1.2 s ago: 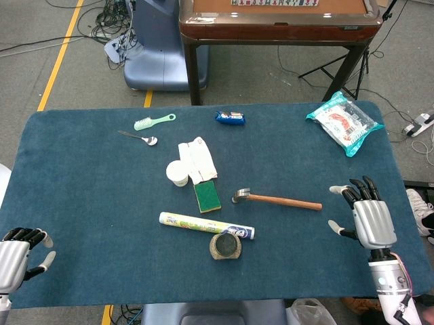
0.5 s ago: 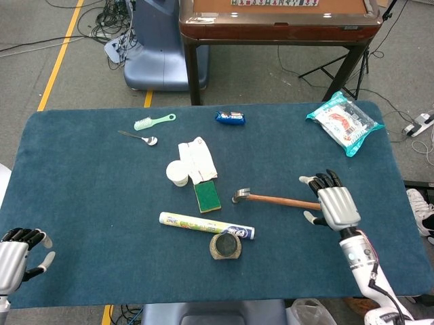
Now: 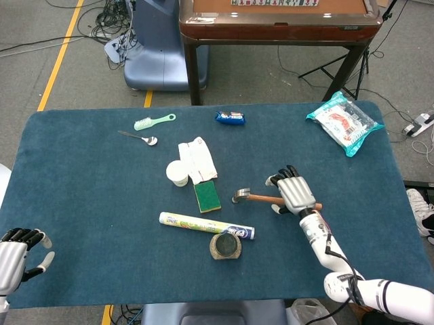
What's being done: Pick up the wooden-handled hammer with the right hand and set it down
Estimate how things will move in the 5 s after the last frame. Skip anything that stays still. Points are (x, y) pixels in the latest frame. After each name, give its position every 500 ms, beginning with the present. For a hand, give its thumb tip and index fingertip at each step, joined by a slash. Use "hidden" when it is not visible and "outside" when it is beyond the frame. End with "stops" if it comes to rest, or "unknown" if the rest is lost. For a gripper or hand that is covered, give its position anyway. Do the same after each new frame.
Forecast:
wooden-handled claw hammer: (276, 200) (276, 200) (276, 200) (276, 200) (276, 200) (277, 200) (279, 199) (280, 196) (281, 191) (284, 191) (288, 193)
right robot hand: (273, 206)/(267, 183) (260, 204)/(254, 188) (261, 203)/(256, 191) (262, 202)/(257, 194) (262, 202)/(257, 195) (262, 202)/(258, 195) (262, 201)/(258, 194) (263, 200)/(259, 193) (263, 198)/(258, 191) (265, 197)/(260, 190) (267, 197)/(263, 190)

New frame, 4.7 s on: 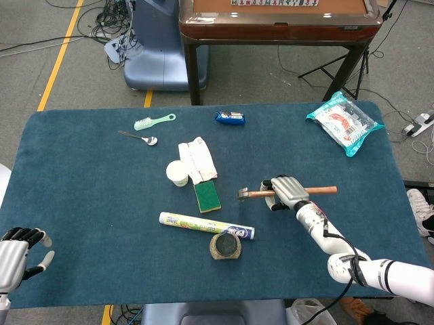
wooden-handled claw hammer: (286, 192) (289, 194) (276, 194) (268, 194) (264, 193) (257, 194) (252, 195) (254, 194) (268, 192) (279, 192) (275, 192)
right robot hand: (267, 197)/(262, 190) (268, 196)/(264, 190) (256, 196)/(251, 190) (248, 197)/(243, 190) (243, 196)/(238, 189) (236, 196)/(231, 189) (232, 197)/(227, 191) (233, 195)/(229, 188) (248, 193)/(243, 186) (260, 193)/(256, 179) (270, 197)/(267, 160)

